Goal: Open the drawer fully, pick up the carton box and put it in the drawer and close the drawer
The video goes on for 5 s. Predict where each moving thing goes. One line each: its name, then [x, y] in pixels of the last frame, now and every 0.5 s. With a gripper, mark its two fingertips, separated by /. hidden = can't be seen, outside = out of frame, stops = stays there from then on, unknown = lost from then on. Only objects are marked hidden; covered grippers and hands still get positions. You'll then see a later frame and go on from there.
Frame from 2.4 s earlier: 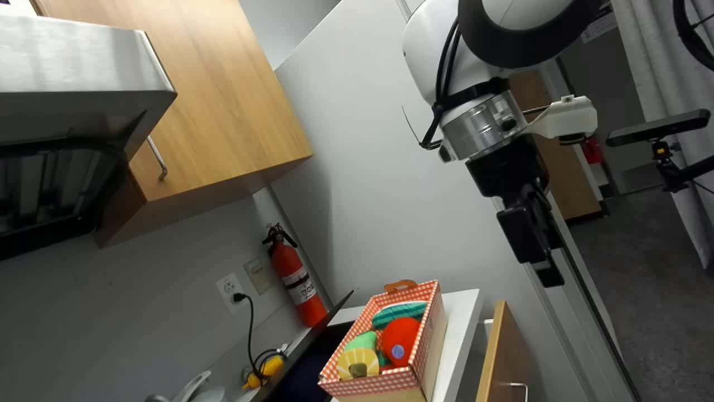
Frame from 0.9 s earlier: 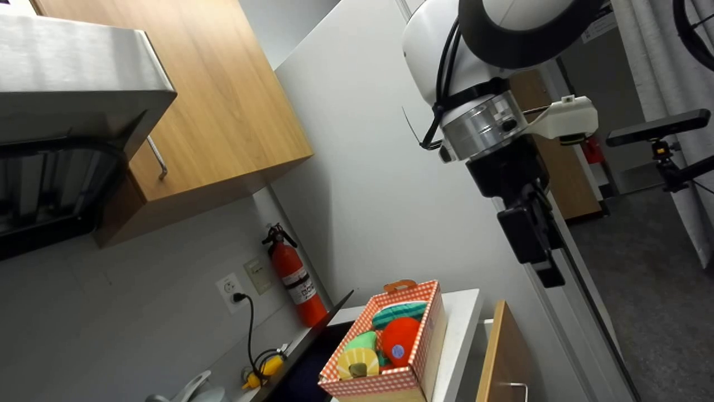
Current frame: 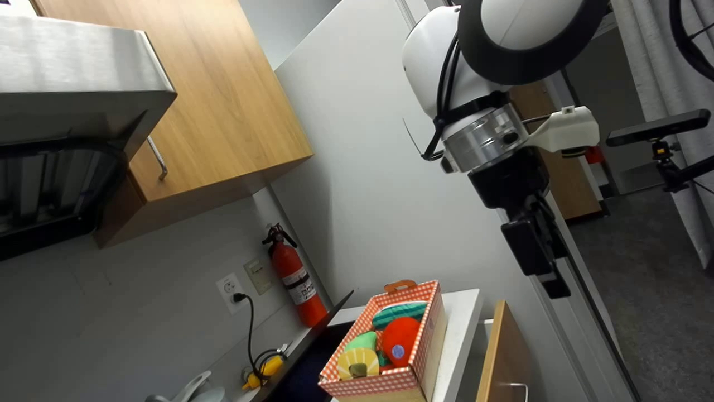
gripper: [560, 256]/[560, 292] [563, 281]/[565, 322] [567, 314]/[571, 353] [548, 356]/[549, 369] [504, 360]/[504, 361] [486, 368]/[485, 368] [480, 380]/[480, 380] [474, 381]/[474, 381] [476, 388]/[476, 388] [481, 393]/[481, 393] [497, 396]/[497, 397]

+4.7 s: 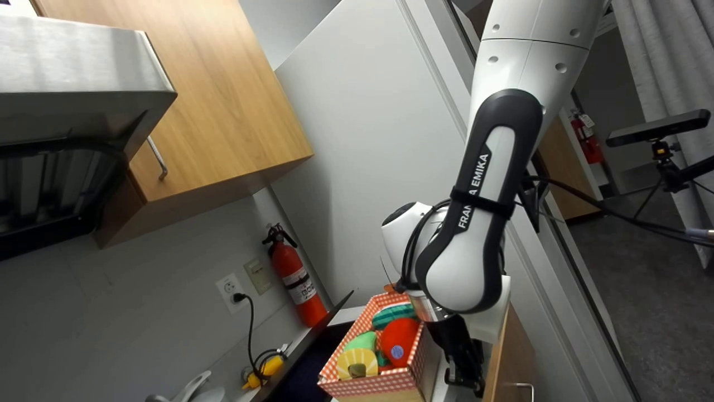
white drawer with wooden front: [472, 366] [484, 366] [501, 366] [517, 366] [532, 366] [545, 365] [555, 365] [564, 365] stops
gripper: [484, 393]/[483, 394] [505, 398]/[505, 399] [530, 401]/[530, 401] [568, 400]/[568, 401] [596, 401]/[596, 401] outside outside outside [641, 388]/[641, 389] [569, 338]/[565, 361] [503, 299]/[488, 337]

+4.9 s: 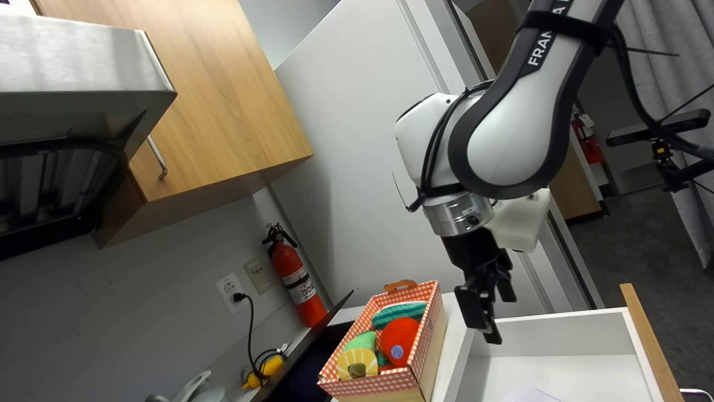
red checkered carton box with toy fruit: [387, 349] [387, 349] [387, 349] [387, 349] [387, 349] [387, 359] [388, 362] [402, 357] [427, 352] [457, 349] [487, 346]
gripper: [510, 302]/[497, 340] [468, 299]/[443, 333] [443, 310]/[406, 336] [448, 315]/[408, 337] [448, 337]/[417, 355] [433, 344]/[424, 350] [428, 343]/[425, 345] [440, 339]/[436, 341] [467, 335]/[463, 337] [502, 330]/[499, 332] [532, 322]/[528, 324]

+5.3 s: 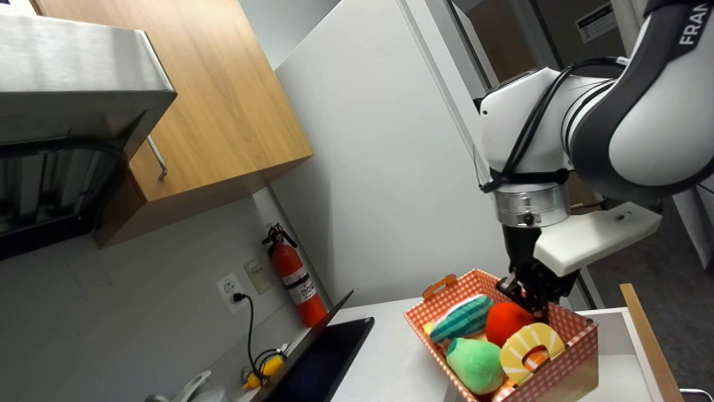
red checkered carton box with toy fruit: [507, 344] [531, 351] [554, 358] [557, 363] [560, 367] [555, 375] [545, 378] [539, 378] [533, 375] [533, 382] [542, 390]
gripper: [548, 323]/[543, 325] [569, 327]/[565, 329] [597, 340]/[593, 343] [607, 350]/[603, 353] [602, 350]/[597, 353] [607, 372]/[602, 374] [605, 387]/[599, 389] [601, 395]/[595, 396] [589, 396]/[583, 396] outside outside

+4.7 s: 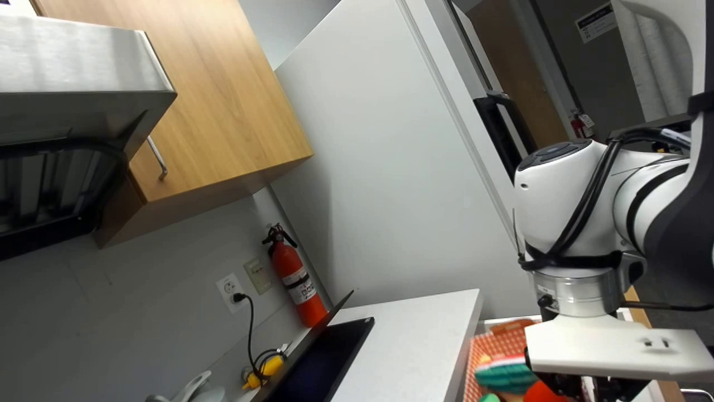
red checkered carton box with toy fruit: [534, 389] [548, 391] stops
gripper: outside outside outside/[538, 399] [597, 371]/[524, 370] [603, 343]/[543, 362] [598, 332]/[556, 368] [639, 343]/[611, 400] outside outside outside outside

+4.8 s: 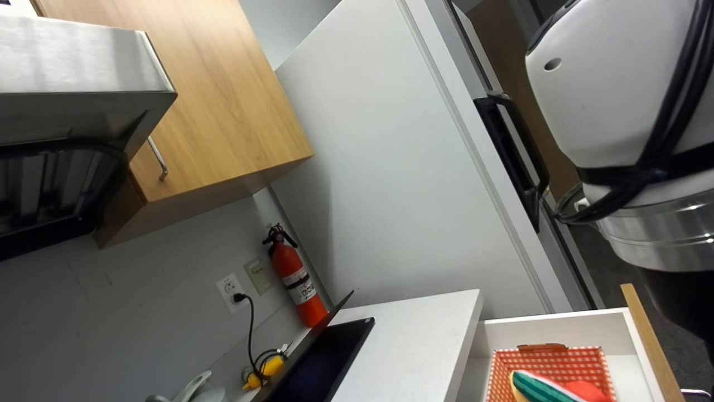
red checkered carton box with toy fruit: [551, 392] [551, 392] [551, 392] [551, 392] [551, 392] [550, 392] [530, 392] [511, 392] [493, 393] [477, 393] [467, 393]
white drawer with wooden front: [566, 365] [566, 365] [566, 365] [566, 365] [566, 365] [564, 365] [548, 366] [531, 366] [515, 366] [501, 366] [491, 366]

